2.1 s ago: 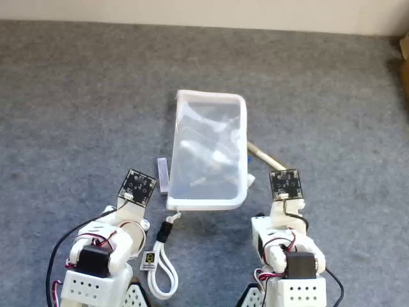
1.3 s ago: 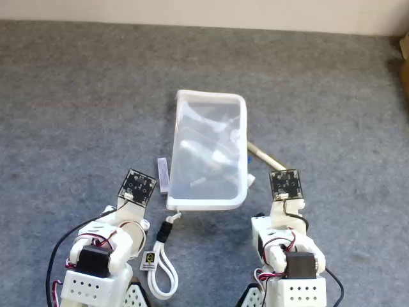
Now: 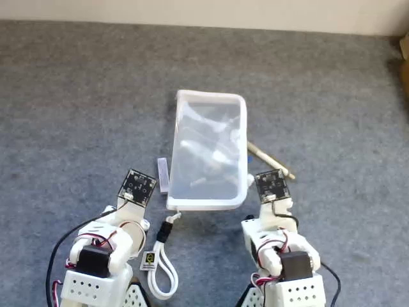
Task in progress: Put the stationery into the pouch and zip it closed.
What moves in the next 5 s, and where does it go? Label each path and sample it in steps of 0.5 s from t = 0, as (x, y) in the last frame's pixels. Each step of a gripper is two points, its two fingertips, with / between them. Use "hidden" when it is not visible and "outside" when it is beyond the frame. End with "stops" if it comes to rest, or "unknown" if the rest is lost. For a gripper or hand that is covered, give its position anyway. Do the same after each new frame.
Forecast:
left gripper: (136, 225)/(130, 223) (127, 222)/(121, 221) (117, 219)/(111, 218) (114, 217)/(107, 217) (114, 217)/(107, 217) (109, 217)/(103, 217) (105, 217)/(99, 217) (103, 216)/(96, 217) stops
right gripper: (249, 216)/(254, 216) (253, 208)/(258, 209) (256, 201)/(261, 202) (259, 197)/(265, 198) (262, 196)/(270, 196) (214, 212)/(225, 208) (180, 223)/(193, 216) (168, 224)/(184, 217) (160, 231)/(178, 221) (158, 237)/(177, 226) (157, 238)/(177, 227)

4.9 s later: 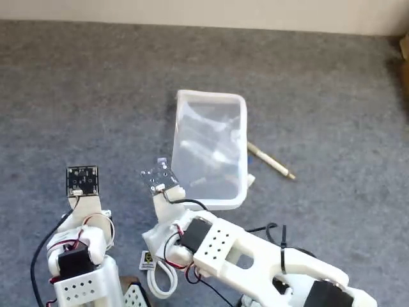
translucent zipper pouch: (208, 151) (205, 148) (197, 145) stops
left gripper: (102, 216)/(95, 217) (102, 216)/(95, 217) (102, 216)/(95, 217) (102, 216)/(95, 217) (102, 216)/(95, 217) (102, 216)/(95, 217) (102, 216)/(95, 217) (102, 216)/(95, 217) (102, 216)/(95, 217) (101, 213)/(94, 213) (114, 194)/(107, 193)
right gripper: (157, 239)/(177, 227) (157, 235)/(176, 224) (159, 235)/(175, 224) (164, 232)/(174, 226) (164, 232)/(174, 226) (164, 232)/(174, 226) (165, 233)/(175, 227) (167, 234)/(176, 228) (169, 234)/(177, 229) (173, 233)/(181, 228) (176, 226)/(183, 222)

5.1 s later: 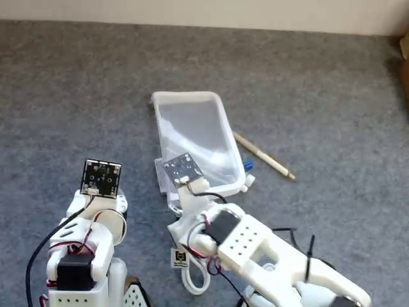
translucent zipper pouch: (197, 145) (198, 141) (198, 136) (198, 133) (198, 132) (199, 130) (199, 132) (200, 134) (196, 133) (185, 132) (176, 130)
left gripper: (118, 190)/(110, 189) (133, 174)/(112, 172) (156, 178)/(116, 171) (167, 182)/(120, 172) (168, 178)/(124, 169) (170, 174)/(127, 166) (171, 174)/(130, 166) (172, 175)/(134, 168) (163, 173)/(141, 169) (146, 170)/(141, 170) (136, 168)/(131, 168)
right gripper: (176, 224)/(183, 220) (179, 209)/(187, 205) (177, 197)/(189, 191) (174, 193)/(187, 186) (174, 194)/(188, 187) (175, 195)/(188, 188) (177, 201)/(190, 194) (179, 203)/(191, 196) (180, 205)/(192, 197) (188, 197)/(199, 191) (203, 185)/(213, 179)

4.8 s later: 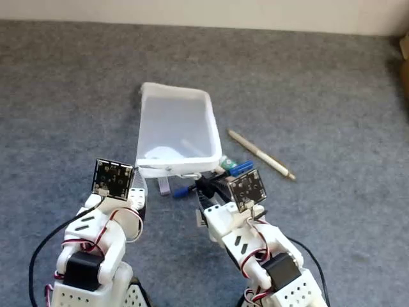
translucent zipper pouch: (178, 131) (172, 130) (170, 130) (173, 133) (167, 137) (155, 149) (149, 149) (144, 150) stops
left gripper: (137, 168)/(133, 168) (133, 167)/(129, 167) (135, 169)/(130, 169) (147, 176)/(140, 176) (136, 178)/(131, 177) (117, 181)/(112, 180) (111, 181)/(106, 180) (106, 181)/(101, 180) stops
right gripper: (198, 188)/(208, 182) (210, 181)/(219, 175) (215, 180)/(224, 174) (209, 187)/(220, 181) (207, 189)/(219, 183) (216, 188)/(245, 177) (222, 182)/(249, 175) (228, 178)/(252, 174) (231, 178)/(252, 179) (230, 175)/(250, 177) (229, 173)/(248, 175)

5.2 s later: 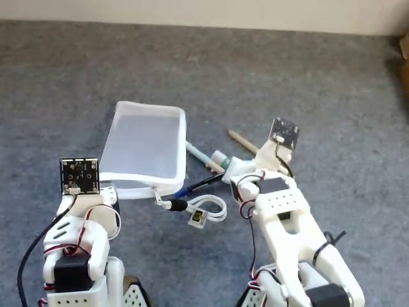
blue and black marker: (213, 180) (215, 184) (216, 187) (208, 187) (197, 185) (190, 184) stops
green and white glue stick: (233, 168) (230, 166) (227, 163) stops
right gripper: (228, 172)/(247, 175) (229, 172)/(244, 174) (230, 173)/(242, 174) (230, 170)/(243, 171) (230, 167)/(245, 166) (232, 172)/(250, 168) (234, 183)/(253, 175) (233, 185)/(251, 176) (232, 185)/(250, 176) (232, 185)/(246, 177) (232, 191)/(243, 184)

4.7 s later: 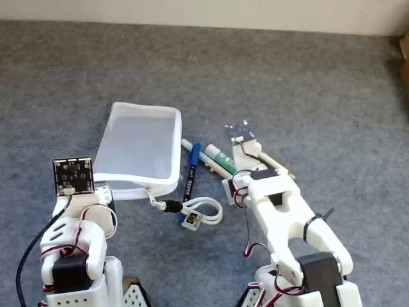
translucent zipper pouch: (139, 150) (139, 150) (139, 150) (139, 150) (139, 148) (142, 138) (149, 124) (156, 121) (160, 127) (162, 134) (162, 134)
green and white glue stick: (226, 163) (230, 160) (233, 158) (236, 155) stops
pastel blue and pink pen: (214, 166) (216, 172) (217, 179) (220, 183) (225, 177) (218, 174) (196, 179) (181, 186) (177, 173) (166, 162) (158, 153)
left gripper: (100, 182)/(95, 180) (100, 182)/(95, 180) (100, 182)/(95, 180) (100, 181)/(95, 180) (102, 177)/(97, 176) (104, 158)/(99, 157) (113, 138)/(108, 137) (120, 133)/(115, 132) (125, 141)/(120, 140) (128, 151)/(123, 150) (128, 151)/(123, 150)
right gripper: (232, 185)/(244, 177) (232, 195)/(243, 188) (233, 205)/(242, 199) (235, 214)/(244, 208) (244, 218)/(255, 211) (239, 216)/(251, 209) (225, 220)/(238, 212) (210, 222)/(222, 213) (201, 204)/(211, 197) (188, 187)/(197, 181) (179, 176)/(187, 169)

